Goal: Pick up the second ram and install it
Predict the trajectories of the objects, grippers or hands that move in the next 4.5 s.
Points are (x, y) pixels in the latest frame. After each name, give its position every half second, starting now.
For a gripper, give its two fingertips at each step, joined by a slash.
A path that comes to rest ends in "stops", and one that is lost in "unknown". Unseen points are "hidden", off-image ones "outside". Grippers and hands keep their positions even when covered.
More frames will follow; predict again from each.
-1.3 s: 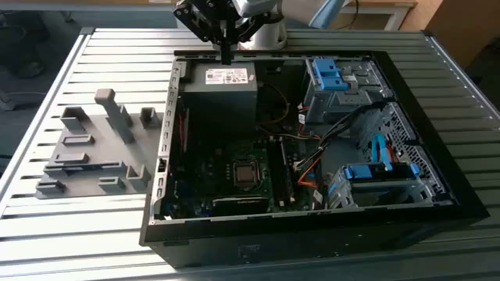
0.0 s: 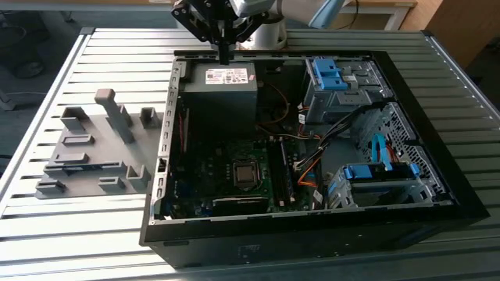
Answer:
gripper: (224, 65)/(224, 65) (223, 65)/(223, 65) (221, 65)/(221, 65) (219, 65)/(219, 65) (218, 65)/(218, 65) (217, 65)/(217, 65) (216, 65)/(215, 65) stops

